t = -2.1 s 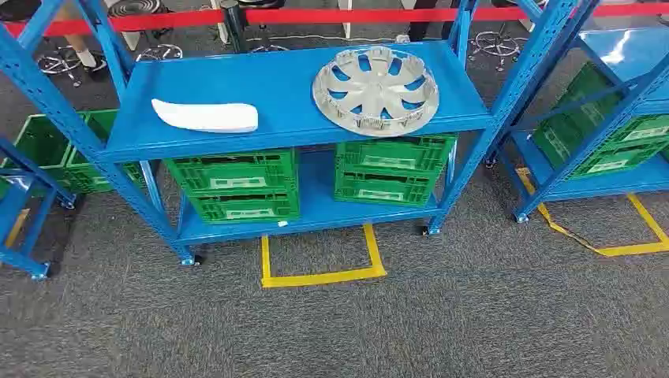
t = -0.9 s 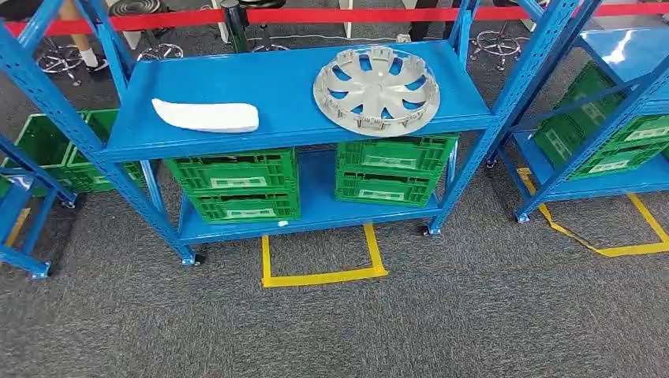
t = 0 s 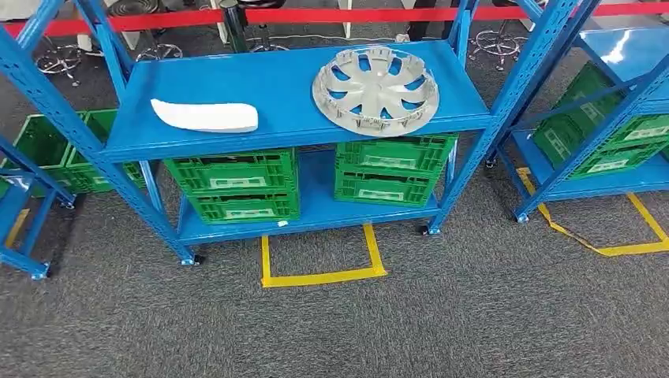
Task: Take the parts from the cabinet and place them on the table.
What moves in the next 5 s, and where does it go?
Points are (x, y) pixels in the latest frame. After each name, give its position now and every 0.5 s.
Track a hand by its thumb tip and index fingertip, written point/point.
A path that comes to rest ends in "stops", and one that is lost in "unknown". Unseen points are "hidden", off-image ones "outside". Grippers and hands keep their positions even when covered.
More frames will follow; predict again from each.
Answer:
silver wheel cover: (376, 91) (375, 91) (375, 91) (372, 91) (372, 91) (374, 91) (380, 92) (382, 93) (398, 99) (396, 100) (402, 102)
white curved plastic part: (207, 117) (206, 117) (206, 117) (203, 118) (203, 118) (205, 118) (211, 118) (209, 120) (226, 119) (224, 122) (230, 123)
right robot hand: outside outside outside (531, 293)/(600, 281) (522, 221)/(590, 188) (500, 170)/(590, 100) (486, 157)/(598, 71) (448, 204)/(590, 126) (435, 250)/(575, 169) (450, 292)/(583, 184) (473, 290)/(581, 188)

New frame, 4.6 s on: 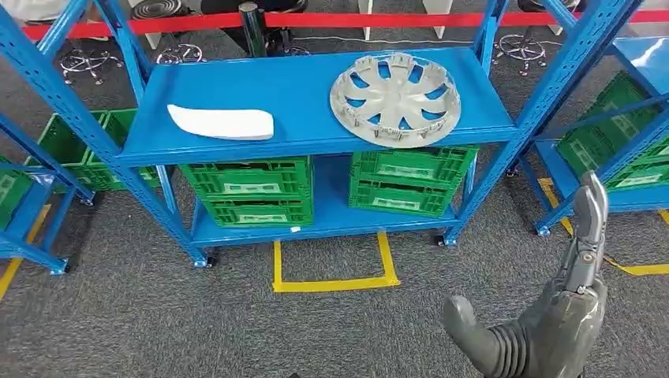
silver wheel cover: (395, 100) (404, 102) (413, 104) (421, 107) (409, 104) (416, 122) (411, 149) (412, 158) (414, 167) (415, 176) (419, 182)
white curved plastic part: (223, 123) (232, 123) (241, 123) (250, 122) (235, 126) (236, 144) (215, 181) (213, 191) (210, 201) (207, 211) (209, 215)
right robot hand: (455, 300)/(585, 186) (477, 287)/(580, 188) (500, 275)/(576, 191) (523, 262)/(571, 193) (531, 254)/(582, 191) (525, 252)/(576, 187) (520, 258)/(569, 192) (485, 255)/(522, 188) (450, 252)/(475, 183) (415, 249)/(429, 179) (468, 254)/(502, 203)

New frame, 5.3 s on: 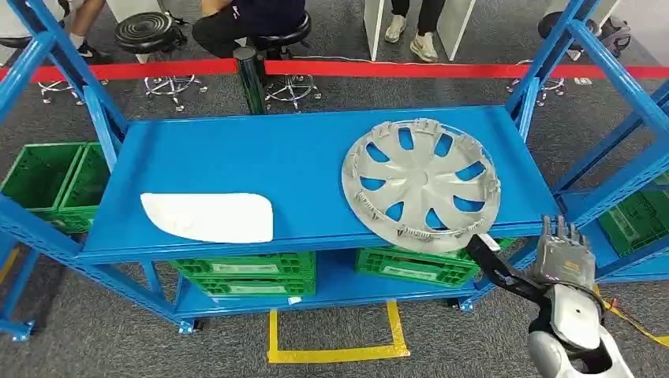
silver wheel cover: (421, 186) (424, 187) (422, 188) (412, 185) (414, 185) (426, 188) (422, 188) (453, 202) (468, 218) (491, 211) (546, 170)
white curved plastic part: (210, 217) (213, 218) (210, 221) (203, 224) (202, 222) (215, 221) (210, 221) (229, 218) (222, 221) stops
right robot hand: (500, 257)/(546, 217) (548, 278)/(597, 244) (531, 262)/(581, 227) (447, 223)/(477, 174) (410, 242)/(425, 192) (411, 253)/(424, 210) (421, 253)/(437, 217) (454, 263)/(472, 243) (468, 273)/(488, 259) (484, 257)/(508, 250) (526, 208)/(557, 210)

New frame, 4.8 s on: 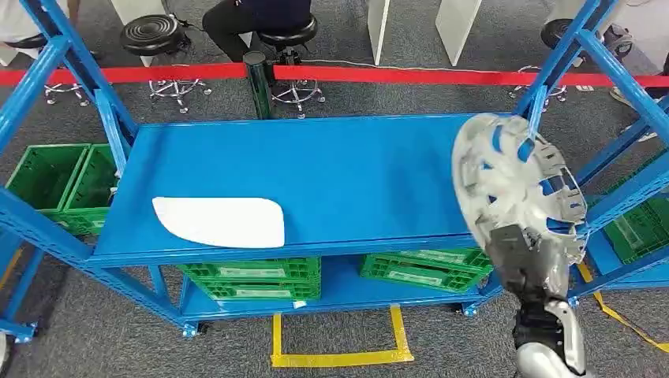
silver wheel cover: (520, 196) (585, 129) (650, 63) (644, 86) (636, 107) (619, 122) (608, 132) (606, 134) stops
white curved plastic part: (222, 221) (222, 221) (222, 221) (221, 222) (219, 222) (219, 223) (218, 223) (221, 224) (225, 228) (225, 236) (225, 244)
left robot hand: outside outside outside outside (349, 370)/(330, 314) (344, 364)/(326, 303) (331, 349)/(312, 284) (313, 329)/(288, 265) (306, 324)/(280, 262) stops
right robot hand: (502, 230)/(531, 231) (563, 176)/(596, 178) (625, 123)/(661, 125) (610, 184)/(655, 181) (593, 246)/(646, 240) (582, 274)/(636, 264) (575, 293)/(628, 279) stops

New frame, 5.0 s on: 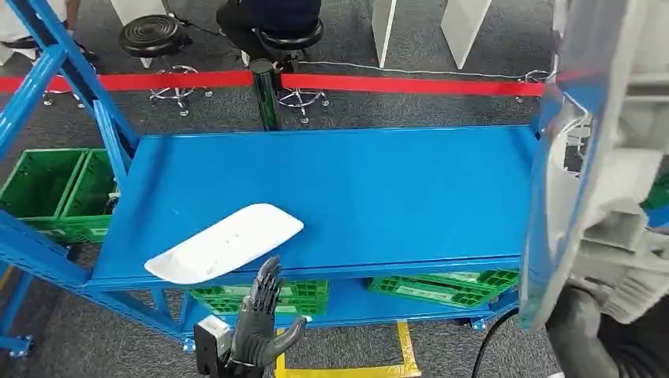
silver wheel cover: (601, 134) (602, 125) (600, 127) (599, 129) (598, 130) (599, 133) (601, 136) (608, 140) (596, 139) (593, 144) (583, 148)
white curved plastic part: (225, 244) (224, 239) (260, 208) (268, 176) (274, 147) (273, 124) (271, 101) (257, 80) (257, 65) (256, 57) (279, 51)
left robot hand: (303, 320)/(277, 258) (303, 312)/(275, 254) (302, 309)/(275, 251) (303, 309)/(274, 251) (303, 309)/(273, 252) (301, 308)/(270, 253) (301, 308)/(269, 255) (310, 327)/(277, 279) outside outside outside
right robot hand: (572, 293)/(625, 279) (571, 278)/(622, 264) (580, 278)/(627, 264) (576, 282)/(625, 267) (572, 286)/(622, 269) (569, 288)/(619, 268) (568, 291)/(619, 269) (563, 296)/(613, 270) (545, 292)/(597, 261) (519, 284)/(573, 255) (505, 284)/(558, 258)

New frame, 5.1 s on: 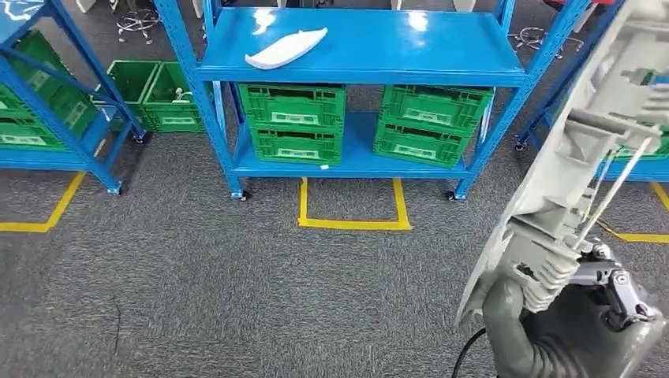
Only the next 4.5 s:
silver wheel cover: (580, 148) (575, 157) (562, 154) (549, 151) (542, 149) (561, 154) (573, 161) (576, 170) (580, 185) (574, 178)
white curved plastic part: (285, 49) (336, 45) (396, 52) (456, 60) (504, 66) hidden hidden hidden hidden hidden
right robot hand: (504, 284)/(555, 259) (485, 284)/(536, 261) (476, 281)/(525, 257) (468, 277)/(513, 254) (463, 275)/(507, 251) (475, 279)/(525, 255) (485, 286)/(538, 261) (491, 294)/(543, 269) (502, 318)/(556, 292) (495, 304)/(547, 279)

